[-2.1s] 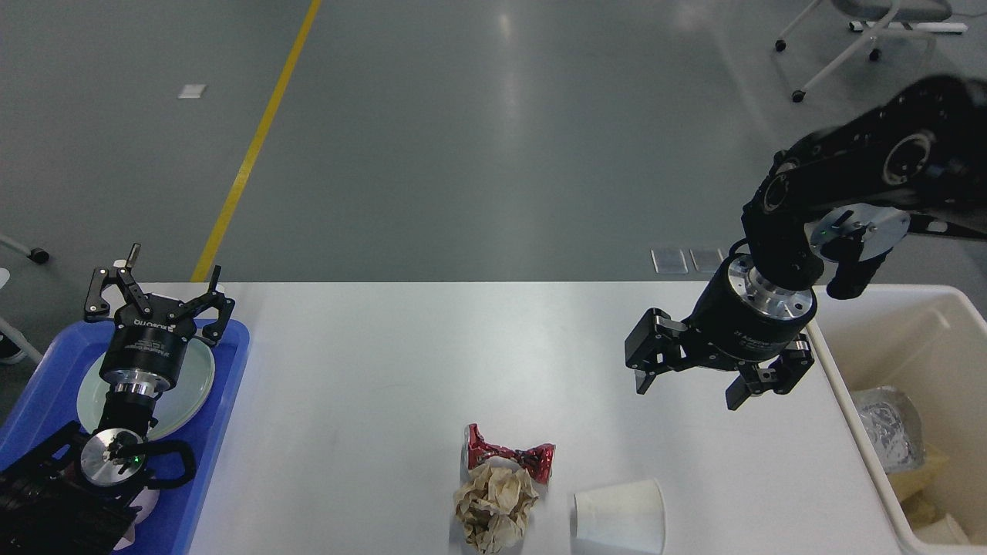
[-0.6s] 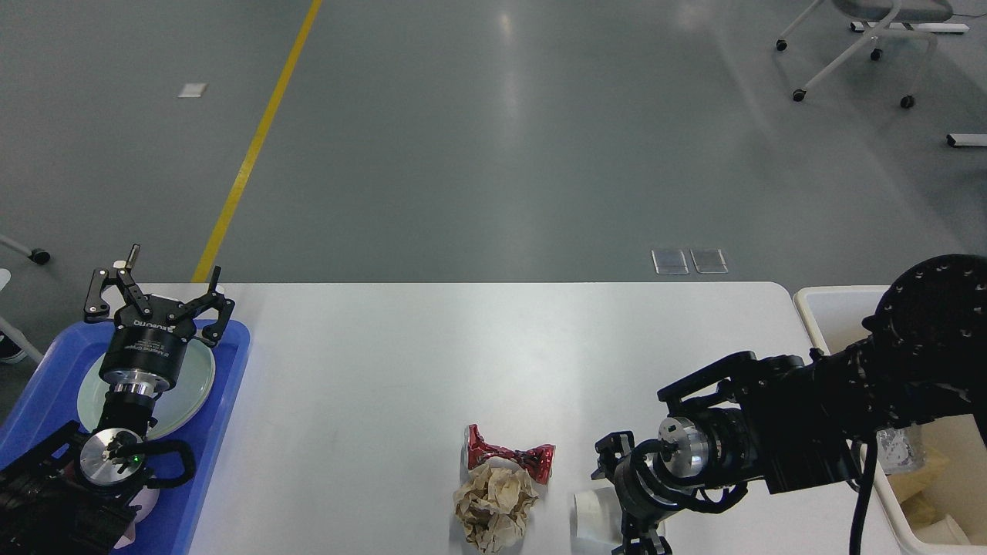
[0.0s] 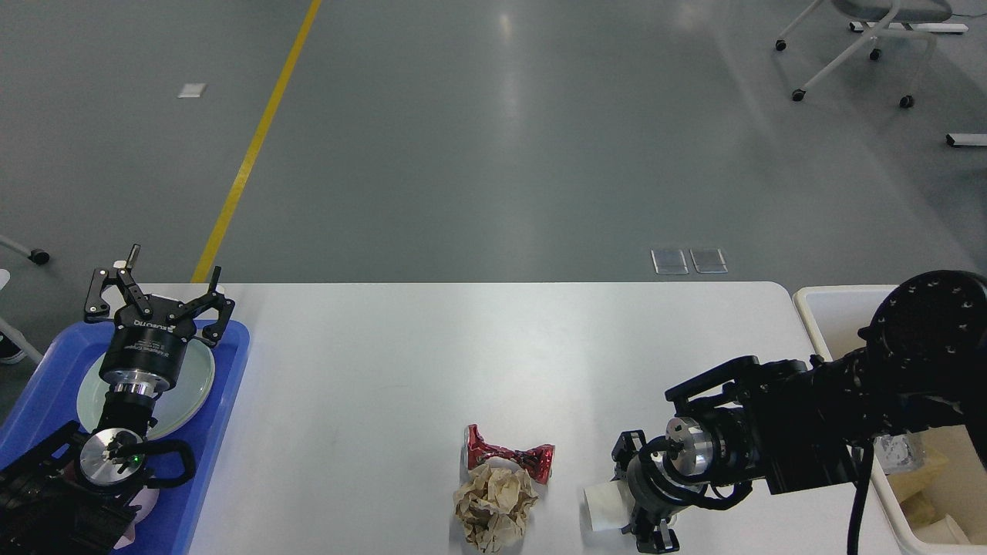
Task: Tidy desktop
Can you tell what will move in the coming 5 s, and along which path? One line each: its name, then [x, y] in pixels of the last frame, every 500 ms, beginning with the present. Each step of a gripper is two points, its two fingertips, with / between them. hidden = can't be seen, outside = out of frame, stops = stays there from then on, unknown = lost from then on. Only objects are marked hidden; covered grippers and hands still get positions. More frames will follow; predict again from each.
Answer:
white paper cup: [626, 504] [634, 492] [656, 448] [715, 386] [839, 353] [924, 383] [955, 415] [970, 419] hidden hidden hidden
robot's right gripper: [620, 496]/[625, 513] [629, 501]/[629, 501] [638, 457]/[638, 457] [712, 357]/[712, 357] [786, 323]/[786, 323] [916, 366]/[916, 366] [961, 421]/[961, 421] [939, 408]/outside [932, 405]/outside [900, 368]/[971, 398] [758, 306]/[831, 306]

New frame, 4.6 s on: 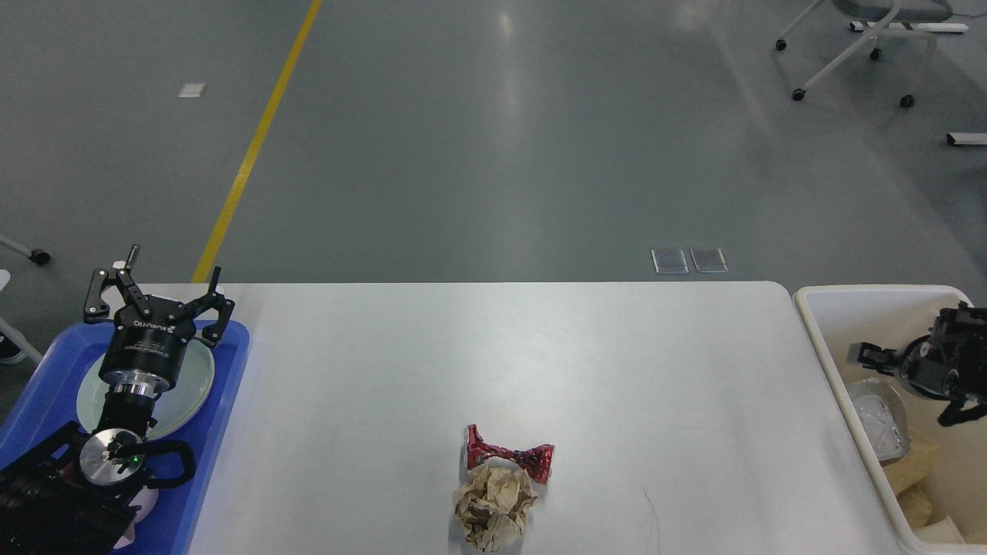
crumpled brown paper ball: [497, 504] [497, 504] [497, 504] [497, 504] [497, 504] [497, 504] [497, 504] [498, 504] [487, 516] [480, 526] [541, 505]
robot's right gripper: [875, 357]/[947, 379] [737, 303]/[812, 298] [692, 317]/[784, 312] [684, 286]/[778, 289] [585, 355]/[665, 361] [493, 478]/[559, 491] [465, 460]/[522, 481] [475, 479]/[529, 498] [489, 507]/[489, 507] [484, 519]/[484, 519] [534, 493]/[534, 493]

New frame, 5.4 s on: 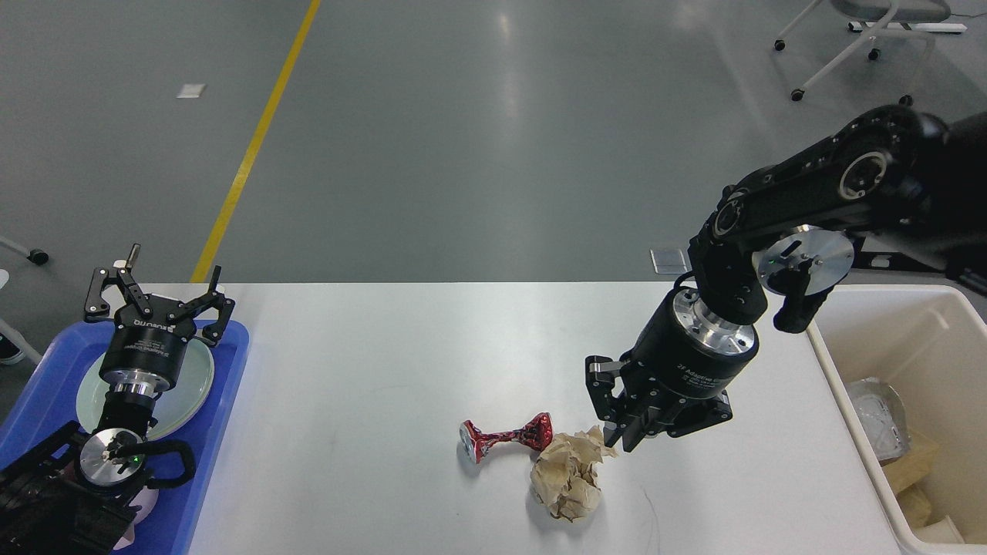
crumpled brown paper ball: [568, 473] [566, 475] [566, 475] [566, 475] [566, 475] [566, 475] [566, 478] [569, 492] [570, 498] [586, 487] [679, 422]
robot's right gripper: [605, 438]/[605, 438] [607, 413]/[607, 413] [673, 341]/[703, 342] [670, 287]/[772, 274] [656, 293]/[756, 282] [558, 421]/[634, 417] [507, 455]/[572, 462] [524, 477]/[578, 486] [554, 490]/[554, 490] [558, 477]/[558, 477] [645, 411]/[645, 411]

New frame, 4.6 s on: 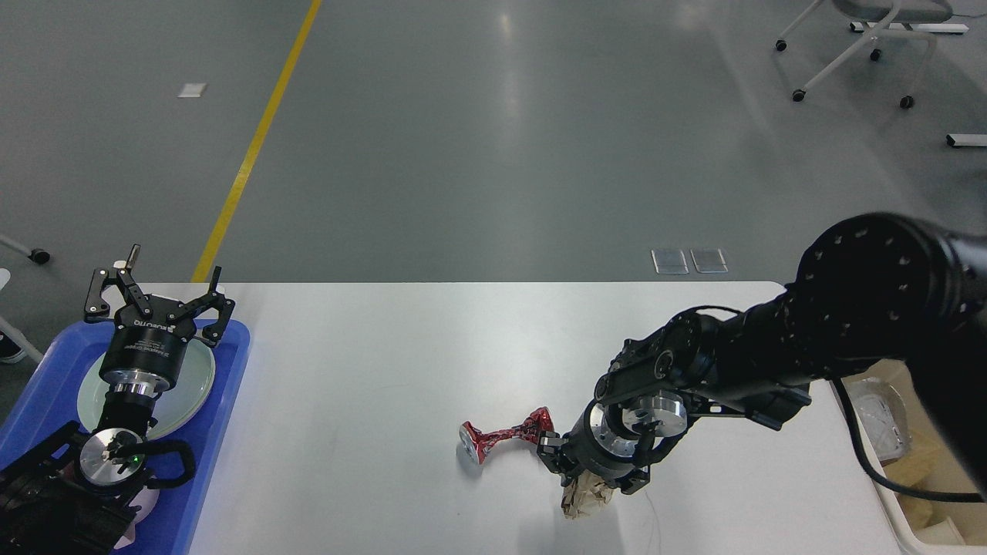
crumpled brown paper ball: [589, 484] [700, 407] [829, 345] [966, 391] hidden [956, 438] hidden hidden hidden hidden hidden
crumpled silver foil container: [876, 419] [876, 419] [876, 419] [876, 419] [876, 419] [875, 418] [853, 395] [848, 384] stops
robot's right gripper: [565, 474]/[565, 474] [660, 401]/[660, 401] [773, 334]/[773, 334] [951, 362]/[951, 362] [956, 425]/[956, 425] [923, 420]/outside [922, 420]/[985, 463] [922, 358]/outside [834, 271]/[912, 277] [733, 221]/[821, 209] [656, 247]/[758, 241]

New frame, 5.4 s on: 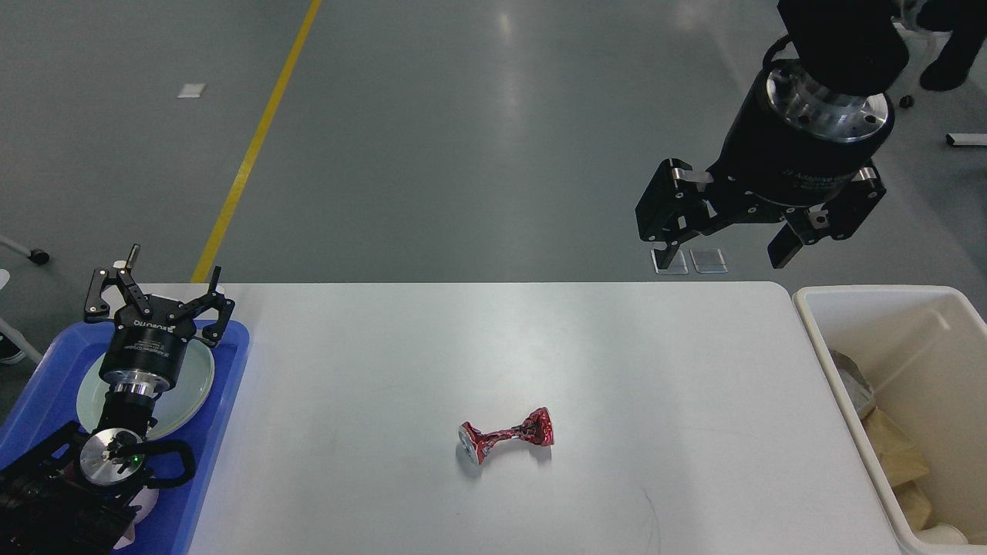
crushed red can: [506, 435] [506, 435] [506, 435] [506, 435] [506, 435] [506, 435] [504, 439] [504, 444] [503, 441] [636, 403] [723, 394]
robot's right gripper: [655, 252]/[757, 251] [569, 269]/[657, 299] [524, 351]/[570, 405] [507, 398]/[540, 454] [514, 398]/[534, 446] [518, 413]/[531, 447] [510, 424]/[516, 443] [513, 435]/[513, 435] [510, 431]/[510, 431] [627, 387]/[627, 387] [709, 368]/[709, 368]

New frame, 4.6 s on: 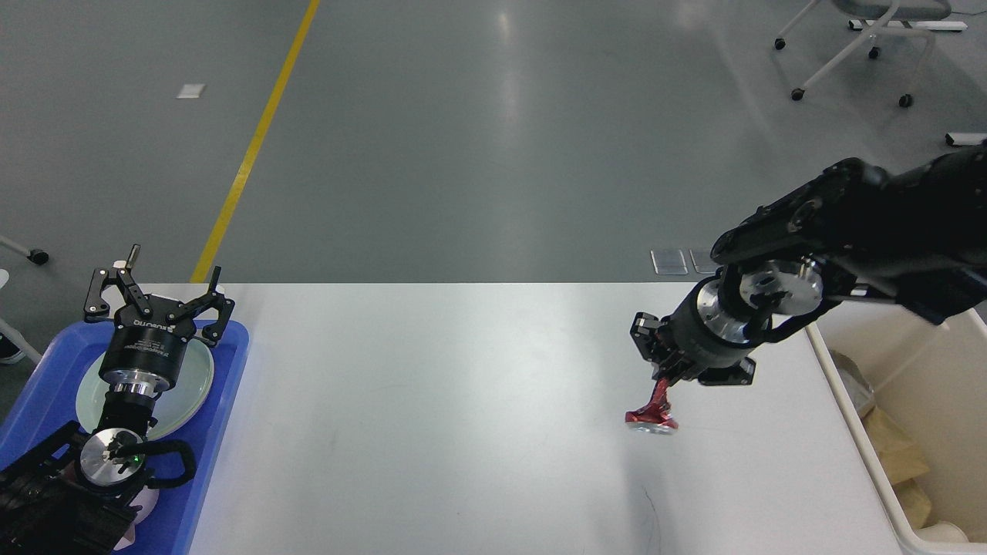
crushed red can: [659, 396] [734, 393] [863, 366] [965, 420] hidden [959, 463] [919, 479] [920, 491] [921, 493] hidden hidden
robot's right gripper: [647, 375]/[647, 375] [717, 360]/[717, 360] [871, 333]/[871, 333] [983, 393]/[983, 393] outside [943, 451]/outside [948, 433]/outside [937, 395]/outside [940, 226]/[933, 288] [840, 177]/[788, 225] [831, 207]/[767, 242]

